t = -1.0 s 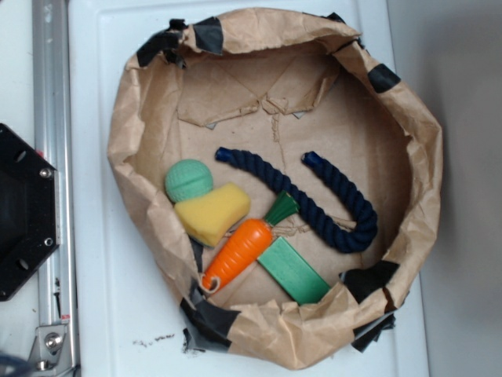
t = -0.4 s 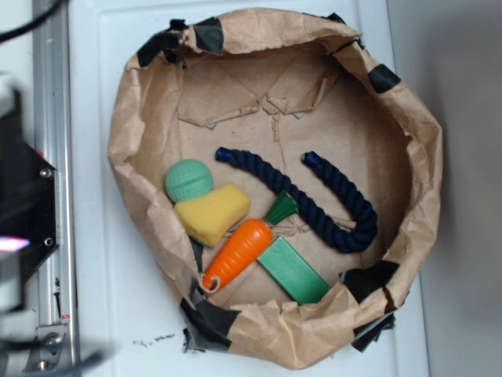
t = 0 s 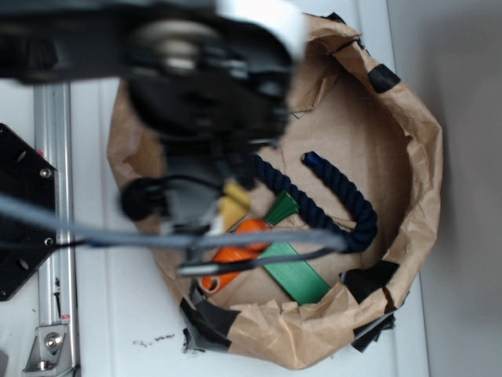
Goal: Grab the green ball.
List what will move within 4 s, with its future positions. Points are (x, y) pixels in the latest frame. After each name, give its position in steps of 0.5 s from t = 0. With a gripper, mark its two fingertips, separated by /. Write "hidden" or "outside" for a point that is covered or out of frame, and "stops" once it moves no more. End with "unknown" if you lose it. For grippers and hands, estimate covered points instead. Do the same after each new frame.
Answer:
green textured ball: hidden (188, 183) (184, 181) hidden hidden hidden hidden hidden (254, 134)
yellow sponge: (213, 213) (213, 213) (214, 214) (215, 217) (217, 220) (219, 219) (239, 203) (294, 175) (349, 147)
robot's right gripper: (180, 100)/(191, 202) (196, 116)/(201, 194) (187, 128)/(183, 200) (202, 132)/(191, 200) (220, 136)/(199, 194) (217, 146)/(203, 187) (220, 133)/(212, 170) (268, 92)/(271, 140) (266, 89)/(279, 140)

